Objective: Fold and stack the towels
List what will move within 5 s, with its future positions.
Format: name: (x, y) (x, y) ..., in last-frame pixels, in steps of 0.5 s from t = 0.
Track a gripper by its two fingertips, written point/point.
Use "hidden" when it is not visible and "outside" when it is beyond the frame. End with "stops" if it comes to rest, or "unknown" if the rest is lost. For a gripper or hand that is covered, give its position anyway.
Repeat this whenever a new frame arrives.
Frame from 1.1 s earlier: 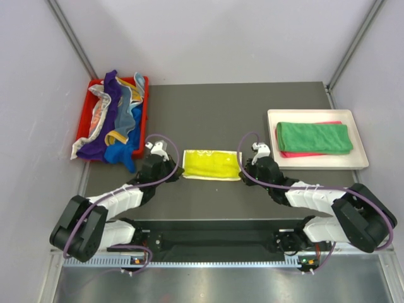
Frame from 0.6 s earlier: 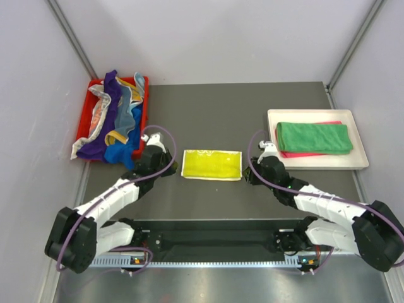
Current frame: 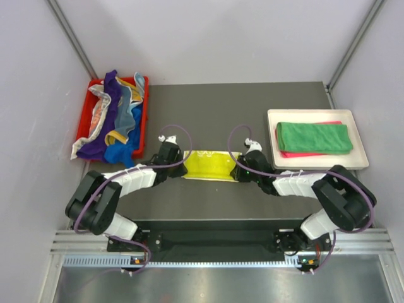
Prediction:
yellow towel: (212, 165) (212, 165) (212, 165) (212, 165) (219, 163) (231, 160) (259, 148) (277, 139) (283, 135) (290, 130) (296, 129)
robot's left gripper: (186, 171)/(186, 171) (186, 170)/(186, 170) (188, 160)/(188, 160) (190, 162)/(190, 162) (189, 163)/(189, 163) (186, 149)/(186, 149) (185, 151)/(185, 151) (190, 153)/(190, 153) (192, 157)/(192, 157) (193, 159)/(193, 159) (194, 161)/(194, 161)
robot's right gripper: (231, 173)/(233, 173) (234, 173)/(238, 173) (239, 170)/(249, 171) (232, 165)/(240, 166) (235, 166)/(235, 166) (252, 154)/(252, 154) (282, 137)/(282, 137) (299, 124)/(299, 124) (307, 120)/(307, 120) (313, 111)/(313, 111) (321, 112)/(322, 112)

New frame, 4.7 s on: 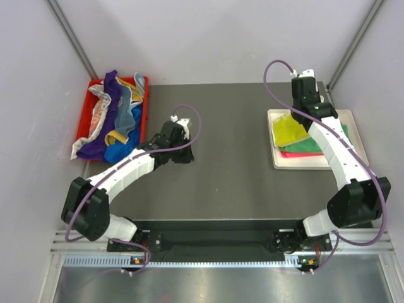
yellow towel: (293, 129) (298, 129) (305, 133) stops
robot's left gripper: (193, 159)/(193, 159) (194, 161)/(194, 161) (194, 162)/(194, 162) (190, 156)/(191, 156) (138, 134)/(148, 131) (112, 139)/(122, 130) (111, 137)/(121, 129) (113, 136)/(119, 131) (118, 132)/(118, 132) (119, 124)/(122, 122) (122, 119)/(123, 118)
robot's right gripper: (318, 112)/(318, 111) (323, 116)/(323, 116) (319, 125)/(338, 125) (302, 119)/(323, 121) (254, 127)/(273, 125) (241, 132)/(260, 129) stops

